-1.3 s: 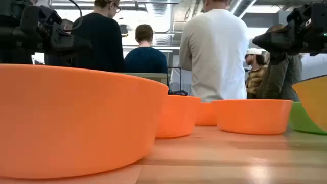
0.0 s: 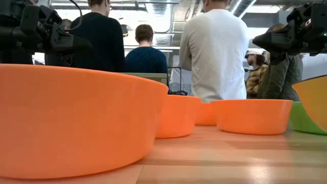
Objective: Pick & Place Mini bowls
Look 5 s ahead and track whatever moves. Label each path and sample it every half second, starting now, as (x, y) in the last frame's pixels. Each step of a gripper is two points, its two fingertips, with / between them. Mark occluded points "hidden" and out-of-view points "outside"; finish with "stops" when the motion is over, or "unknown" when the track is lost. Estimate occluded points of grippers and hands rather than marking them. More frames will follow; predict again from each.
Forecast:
robot's left gripper: (91, 43)/(89, 40) (91, 43)/(89, 40) (91, 42)/(90, 39) (92, 34)/(90, 31) (103, 9)/(102, 6) (105, 11)/(101, 3) (94, 41)/(86, 32) (83, 80)/(74, 75) (79, 100)/(71, 98) (83, 104)/(82, 104) (85, 69)/(85, 68)
robot's right gripper: (254, 40)/(252, 42) (254, 40)/(252, 42) (254, 40)/(252, 42) (254, 38)/(252, 40) (257, 6)/(254, 10) outside (221, 1)/(217, 8) stops

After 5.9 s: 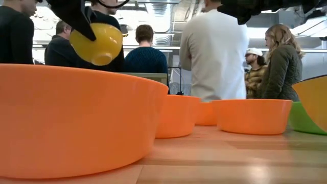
small yellow bowl: (97, 43) (95, 52) (90, 59) (87, 62) (85, 65) stops
robot's left gripper: (97, 36)/(96, 35) (96, 49)/(96, 49) (92, 58)/(92, 58) (88, 63)/(89, 63) (88, 65)/(88, 65) (90, 62)/(90, 64) (106, 38)/(106, 39) (115, 23)/(113, 20) (117, 30)/(115, 28) (119, 29)/(117, 26) (119, 28)/(117, 25)
robot's right gripper: (221, 2)/(217, 8) (221, 2)/(217, 8) (221, 2)/(217, 9) (221, 2)/(217, 9) (221, 2)/(217, 9) (221, 2)/(217, 9) (219, 5)/(216, 12) (212, 21)/(210, 27) (211, 59)/(208, 64) (204, 88)/(201, 92) (199, 109)/(196, 110)

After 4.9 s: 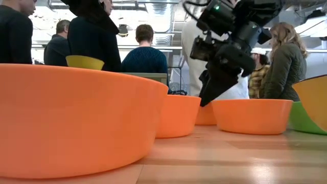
small orange bowl: (199, 113) (201, 113) (193, 98) (173, 49) (162, 31) (150, 22) (135, 52) (142, 52) (140, 50) (138, 50) (135, 50)
robot's left gripper: (119, 28)/(117, 25) (120, 27)/(117, 24) (114, 18)/(109, 14) outside outside outside outside (125, 24)/(124, 25) (132, 34)/(129, 36) (132, 38)/(129, 39) (129, 42)/(129, 42)
robot's right gripper: (199, 106)/(196, 107) (200, 117)/(198, 117) (191, 95)/(191, 95) (166, 38)/(166, 38) (153, 27)/(153, 27) (144, 19)/(144, 19) (133, 52)/(133, 52) (141, 49)/(141, 49) (141, 49)/(141, 49) (141, 47)/(141, 47) (136, 43)/(136, 44)

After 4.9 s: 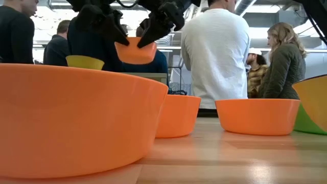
small orange bowl: (135, 51) (132, 49) (129, 50) (126, 54) (126, 68) (122, 69) stops
robot's left gripper: (130, 41)/(129, 41) (130, 42)/(130, 42) (131, 44)/(131, 44) (129, 47)/(129, 47) (128, 62)/(128, 62) (124, 64)/(124, 64) (124, 57)/(125, 58) (130, 17)/(129, 15) (138, 11)/(135, 8) (139, 8)/(137, 5) (140, 7)/(139, 4)
robot's right gripper: (138, 44)/(137, 44) (145, 29)/(142, 29) outside (225, 12)/(220, 15) (237, 18)/(232, 22) (233, 20)/(228, 24) (234, 19)/(228, 25) (250, 9)/(239, 23) outside/(316, 74) outside outside

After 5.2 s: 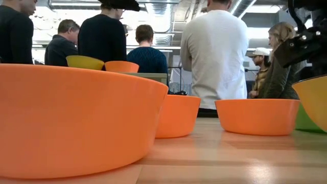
small green bowl: (320, 116) (289, 85) (259, 53) (220, 49) (180, 46) (164, 54) (158, 63) (158, 64) (155, 66) stops
robot's left gripper: (141, 6)/(139, 3) (141, 6)/(139, 3) outside (125, 22)/(120, 17) (120, 23)/(117, 19) (118, 23)/(115, 19) stops
robot's right gripper: outside outside/(326, 68) (264, 47)/(264, 48) (209, 39)/(209, 39) (178, 43)/(178, 43) (167, 65)/(167, 65) (166, 67)/(166, 67) (163, 67)/(163, 67) (162, 67)/(161, 67) (159, 66)/(157, 64) (160, 33)/(156, 31)

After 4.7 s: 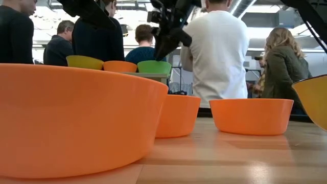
robot's left gripper: (116, 24)/(113, 20) (116, 25)/(114, 20) (109, 7)/(106, 2) (103, 8)/(101, 2) (98, 10)/outside (31, 35)/(12, 16) (14, 77)/outside (14, 97)/(2, 94) (17, 93)/(5, 89) (22, 91)/(10, 86) (13, 85)/outside
robot's right gripper: (158, 59)/(154, 58) (168, 6)/(165, 5) outside (206, 33)/(204, 34) (199, 28)/(197, 32) (206, 4)/(204, 9) (222, 13)/(218, 18) (216, 23)/(212, 27) (212, 16)/(209, 20) stops

